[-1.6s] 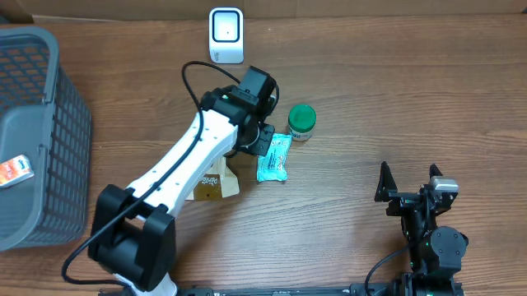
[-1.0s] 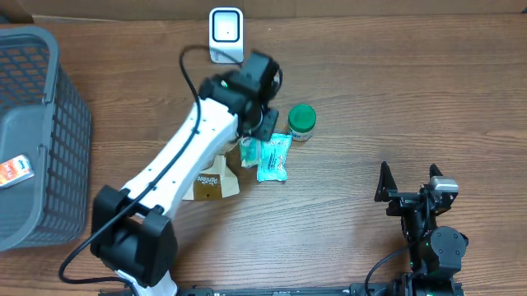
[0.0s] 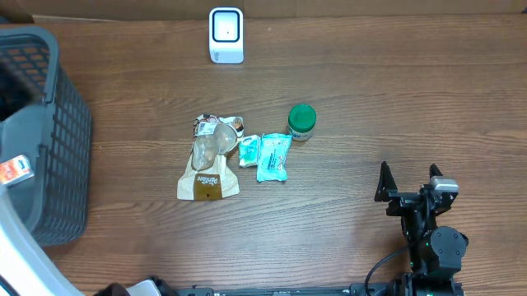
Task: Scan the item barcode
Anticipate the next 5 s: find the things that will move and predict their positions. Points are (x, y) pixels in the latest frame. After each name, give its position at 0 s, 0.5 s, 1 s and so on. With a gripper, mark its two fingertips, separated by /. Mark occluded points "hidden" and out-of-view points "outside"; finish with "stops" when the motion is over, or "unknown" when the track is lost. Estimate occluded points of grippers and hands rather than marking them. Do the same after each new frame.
robot's left gripper: outside/(8, 74) outside outside/(3, 115) outside/(2, 116) outside/(12, 124) (6, 152)/(28, 138) (7, 158)/(29, 143) (9, 160)/(30, 145) (9, 164)/(31, 149) (10, 166)/(32, 150) (13, 172)/(32, 157)

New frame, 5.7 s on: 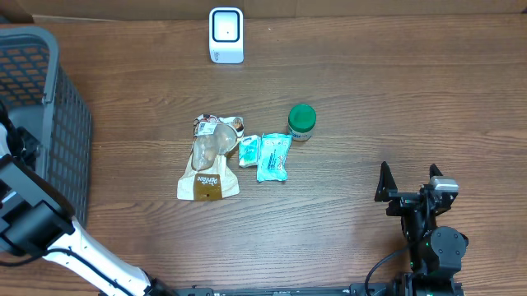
robot's left gripper: (22, 165)/(22, 165) outside (153, 93)/(153, 93) (269, 132)/(269, 132) (282, 150)/(283, 150) (279, 113)/(279, 114) (266, 116)/(276, 120) (237, 110)/(255, 113) (157, 86)/(191, 87) (119, 94)/(159, 92) (82, 97)/(129, 89)

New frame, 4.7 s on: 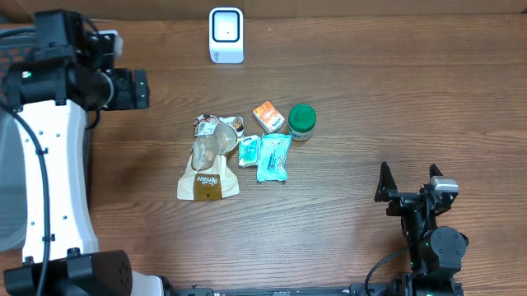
robot's left gripper: (102, 95)/(147, 91) (81, 96)/(128, 89) stops
robot's right gripper: (386, 165)/(430, 166) (386, 165)/(430, 166) (386, 165)/(430, 166) (388, 163)/(432, 163) (390, 151)/(438, 145) (380, 84)/(423, 73) (377, 35)/(415, 29) (374, 45)/(408, 41) (345, 64)/(383, 60) (305, 93)/(341, 87) (285, 107)/(319, 104)

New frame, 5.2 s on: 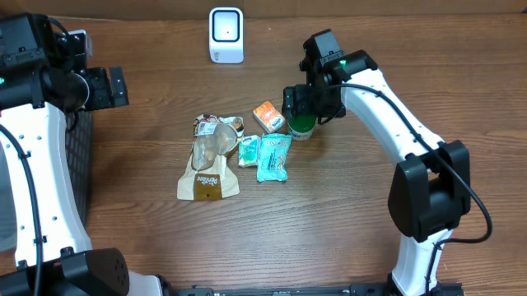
robot's right gripper: (286, 114)/(319, 112) (290, 118)/(315, 117) (299, 118)/(310, 117) (290, 111)/(313, 101) (275, 114)/(309, 104) (283, 126)/(311, 117) (291, 123)/(312, 116) (299, 129)/(312, 111) (305, 128)/(306, 108) (312, 133)/(310, 111) (309, 140)/(311, 106)

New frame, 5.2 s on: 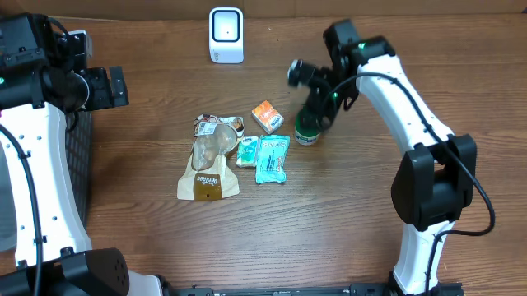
jar with green lid: (308, 127) (308, 127) (308, 127) (308, 127) (308, 127) (308, 127) (308, 127) (309, 127) (291, 121) (263, 116) (257, 103)
robot's right gripper: (302, 126)/(315, 96) (293, 106)/(327, 103) (298, 106)/(334, 113) (294, 115)/(330, 115) (297, 125)/(330, 124) (296, 120)/(327, 120) (297, 125)/(327, 126) (302, 124)/(322, 125) (294, 120)/(313, 118) (260, 118)/(269, 108) (261, 105)/(272, 97)

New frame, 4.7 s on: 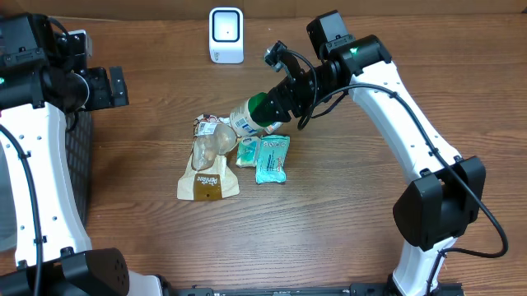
jar with green lid: (252, 115) (261, 95) (259, 30) (234, 0) hidden (233, 2) (231, 2) (238, 18) (316, 90) (362, 127) (379, 126)
robot's right gripper: (258, 116)/(266, 106) (264, 95)/(277, 86) (262, 34)/(278, 22) (233, 13)/outside (235, 8)/outside (237, 20)/outside (232, 25)/(239, 5) (237, 31)/(253, 15) (313, 83)/(332, 81) (357, 117)/(376, 121) (375, 117)/(396, 121)

